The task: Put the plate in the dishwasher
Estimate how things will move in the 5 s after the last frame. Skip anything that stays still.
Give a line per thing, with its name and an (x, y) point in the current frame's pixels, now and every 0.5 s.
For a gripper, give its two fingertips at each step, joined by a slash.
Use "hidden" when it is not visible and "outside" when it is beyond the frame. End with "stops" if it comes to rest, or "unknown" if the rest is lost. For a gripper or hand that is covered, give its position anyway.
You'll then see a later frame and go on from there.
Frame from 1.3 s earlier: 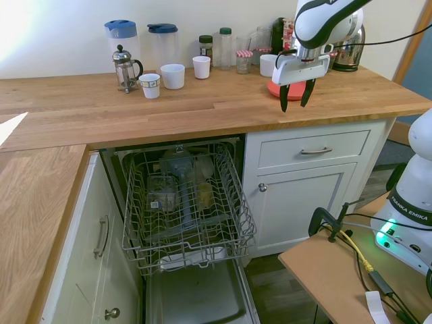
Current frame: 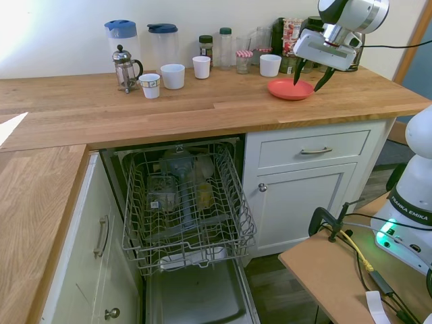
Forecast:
red plate: (290, 88) (290, 88) (290, 88) (289, 89) (287, 89) (284, 90) (277, 80) (241, 70) (198, 96) (173, 131) (163, 165)
robot gripper: (294, 85)/(315, 92) (295, 87)/(314, 95) (296, 90)/(313, 98) (297, 91)/(311, 100) (298, 93)/(308, 99) (300, 94)/(305, 97) (296, 84)/(299, 85) (262, 68)/(265, 68) (219, 85)/(222, 83) (191, 111)/(194, 109) (178, 144)/(181, 141)

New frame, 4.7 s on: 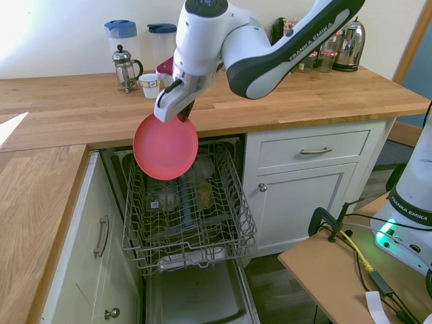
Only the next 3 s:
red plate: (165, 146) (161, 180) (151, 177) (166, 183) (168, 195) (168, 201) (168, 206)
robot gripper: (182, 122)/(185, 119) (175, 161)/(178, 158) (168, 165)/(171, 162) (182, 178)/(184, 175) (182, 194)/(184, 191) (180, 202)/(183, 199) (178, 208)/(181, 204)

